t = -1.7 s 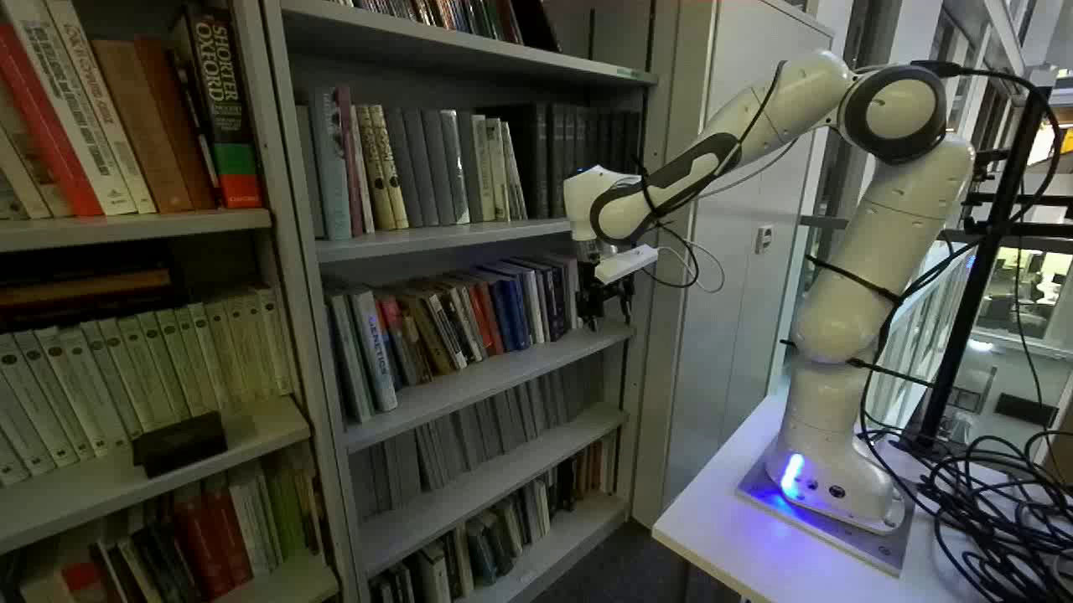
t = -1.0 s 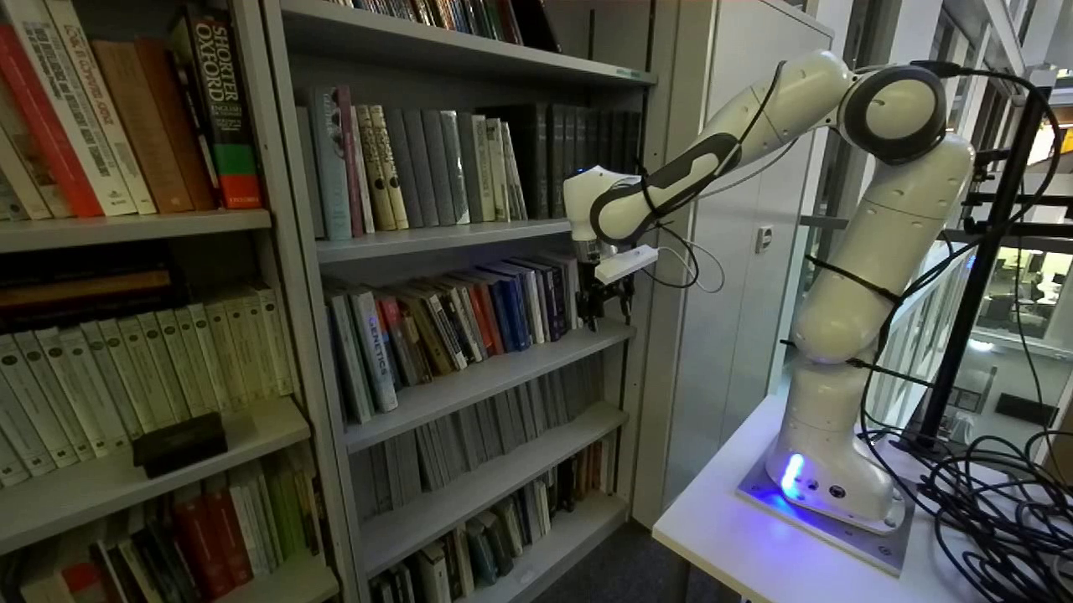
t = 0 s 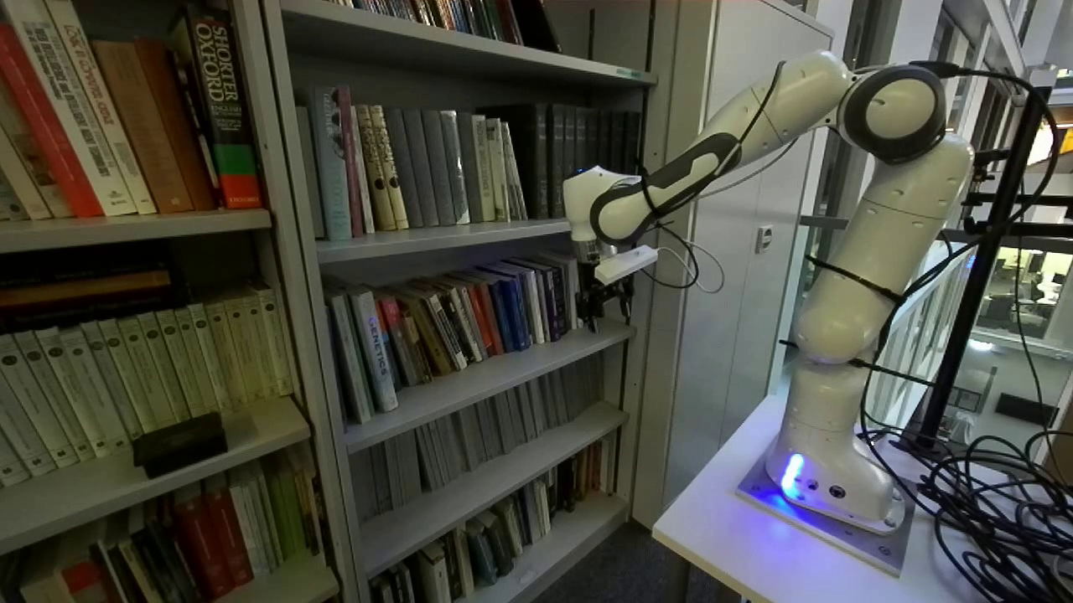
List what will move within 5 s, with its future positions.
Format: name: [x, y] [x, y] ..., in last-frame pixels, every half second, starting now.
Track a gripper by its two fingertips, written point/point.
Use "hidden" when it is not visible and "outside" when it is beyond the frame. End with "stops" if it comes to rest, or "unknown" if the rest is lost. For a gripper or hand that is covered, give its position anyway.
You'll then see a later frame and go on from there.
gripper: [624, 315]/[595, 331] [617, 316]/[588, 332] [593, 297]/[565, 313] [575, 262]/[547, 276] [555, 230]/[526, 241] [544, 200]/[511, 207] [540, 181]/[506, 183] [541, 173]/[505, 172] stops

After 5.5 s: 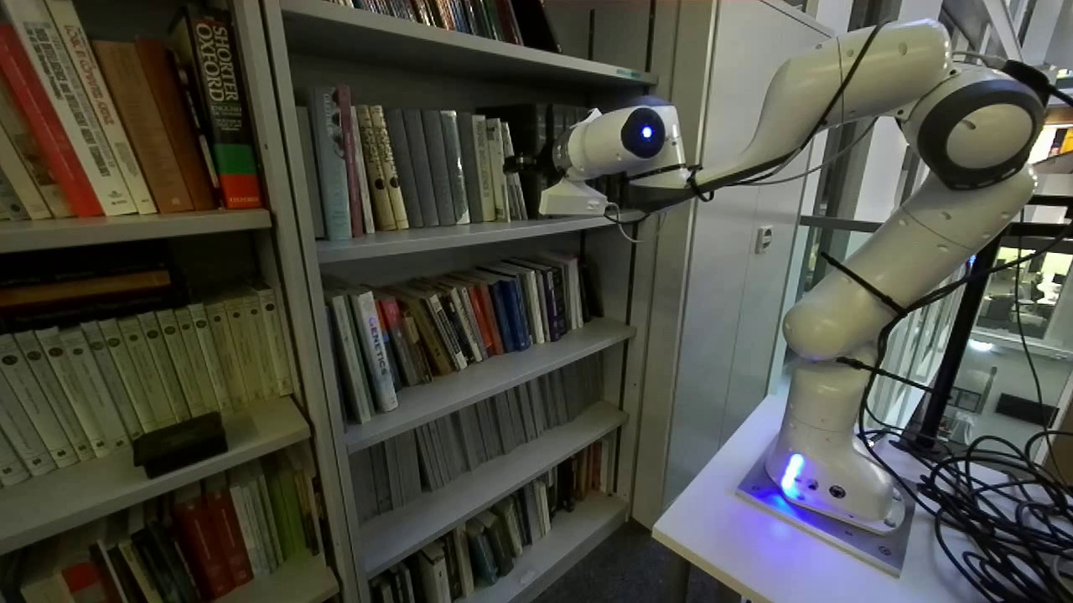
gripper: [540, 171]/[505, 169] [540, 170]/[504, 168] [539, 167]/[504, 164] [538, 165]/[503, 162] [531, 154]/[495, 151] [526, 154]/[491, 152] [524, 159]/[490, 156] [523, 166]/[489, 165] [523, 162]/[488, 163] [518, 155]/[483, 157] [515, 148]/[480, 148]

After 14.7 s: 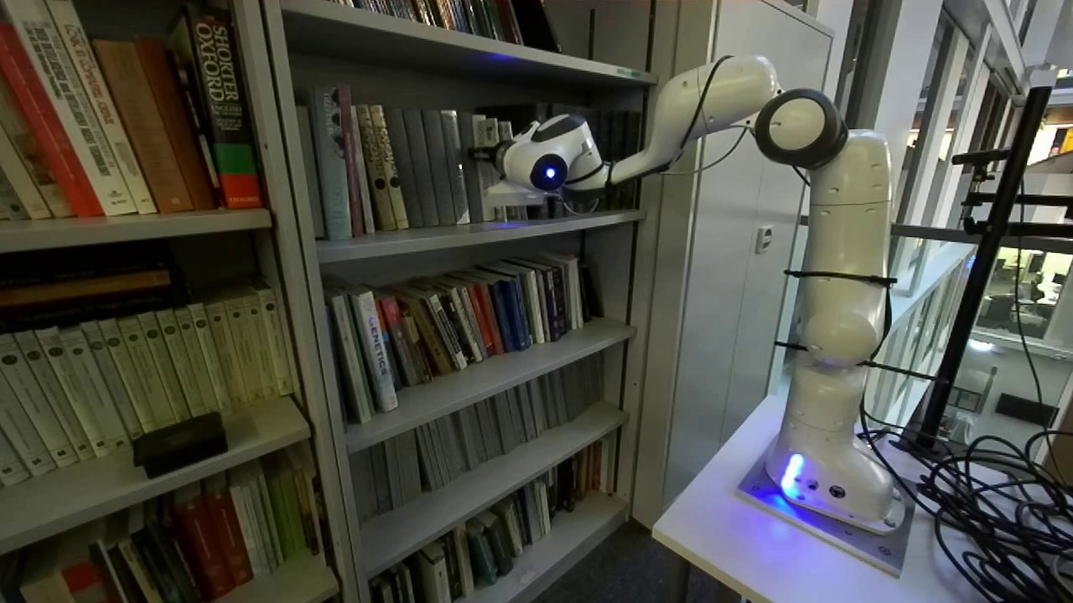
white paperback book: [481, 168] [481, 168] [481, 168] [481, 168] [482, 167] [485, 165] [493, 166] [502, 168] [510, 168] [518, 168] [523, 167]
gripper: [494, 149]/[481, 149] [489, 148]/[485, 148] [489, 148]/[485, 148] [489, 148]/[485, 148] [490, 146]/[486, 146] [492, 144]/[489, 144] [502, 146]/[499, 146] [511, 148]/[508, 148] [519, 148]/[515, 148] [527, 148]/[523, 148] [531, 146]/[527, 146]

